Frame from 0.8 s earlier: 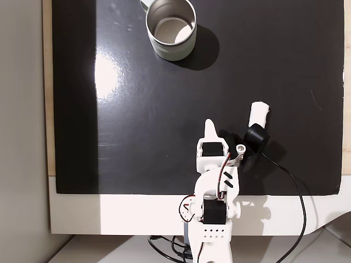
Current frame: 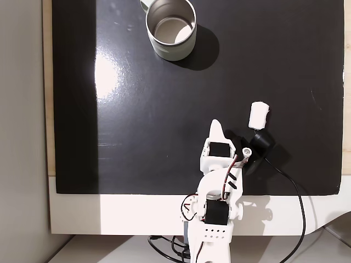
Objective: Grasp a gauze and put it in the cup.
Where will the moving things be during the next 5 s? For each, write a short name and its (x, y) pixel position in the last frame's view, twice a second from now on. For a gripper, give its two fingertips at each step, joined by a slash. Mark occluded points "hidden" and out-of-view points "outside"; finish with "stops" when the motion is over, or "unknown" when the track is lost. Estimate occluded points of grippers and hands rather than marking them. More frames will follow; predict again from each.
gripper: (217, 121)/(217, 121) (252, 128)/(252, 128) (298, 122)/(298, 122) (297, 120)/(283, 102) (281, 120)/(258, 109) (271, 120)/(249, 110) (263, 120)/(252, 116) (265, 116)/(261, 114) (253, 75)/(249, 73) (220, 28)/(217, 24) (180, 3)/outside

